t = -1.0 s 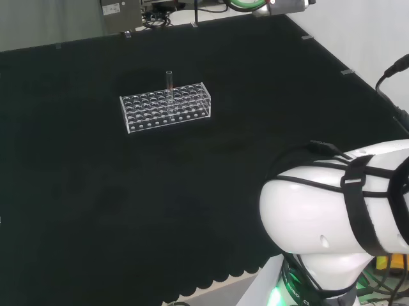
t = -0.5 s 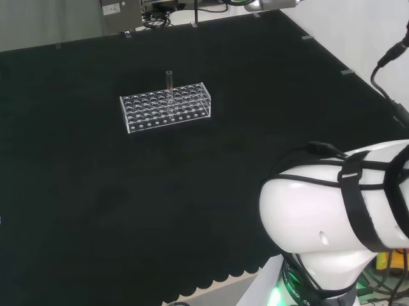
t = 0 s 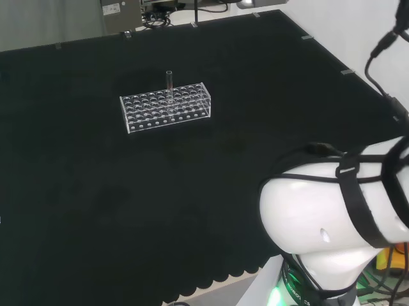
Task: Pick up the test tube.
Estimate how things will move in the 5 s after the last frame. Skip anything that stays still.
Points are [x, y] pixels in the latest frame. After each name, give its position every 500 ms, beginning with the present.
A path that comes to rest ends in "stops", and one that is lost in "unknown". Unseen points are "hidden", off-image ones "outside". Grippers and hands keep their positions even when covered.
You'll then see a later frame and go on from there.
robot's hand: outside outside outside [170, 19] [170, 42] [171, 56] [169, 63] [165, 71] [166, 79] [163, 82] [163, 83]

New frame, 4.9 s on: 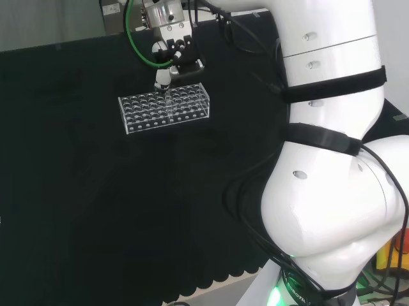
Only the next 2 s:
clear glass test tube: [169, 100] [168, 102] [168, 90] [174, 74] [177, 64]
robot's hand: [163, 82] [158, 82] [159, 69] [163, 58] [162, 36]

